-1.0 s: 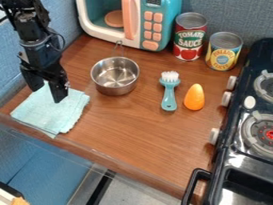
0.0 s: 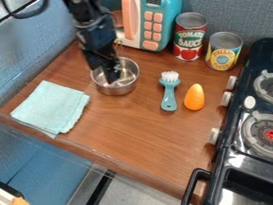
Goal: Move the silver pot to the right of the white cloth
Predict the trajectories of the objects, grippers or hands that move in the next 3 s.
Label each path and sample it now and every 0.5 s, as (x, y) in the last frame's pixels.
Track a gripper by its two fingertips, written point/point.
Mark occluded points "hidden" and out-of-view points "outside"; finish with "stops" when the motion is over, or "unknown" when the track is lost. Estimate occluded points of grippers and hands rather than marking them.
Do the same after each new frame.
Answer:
silver pot: (115, 76) (115, 76) (113, 76) (104, 74) (124, 86) (131, 111) (122, 128)
black robot gripper: (94, 69)/(111, 82) (111, 78)/(126, 92) (107, 86)/(113, 97) (109, 87)/(114, 92) (130, 95)/(134, 99) (138, 126)/(142, 130) (132, 144)/(136, 148)

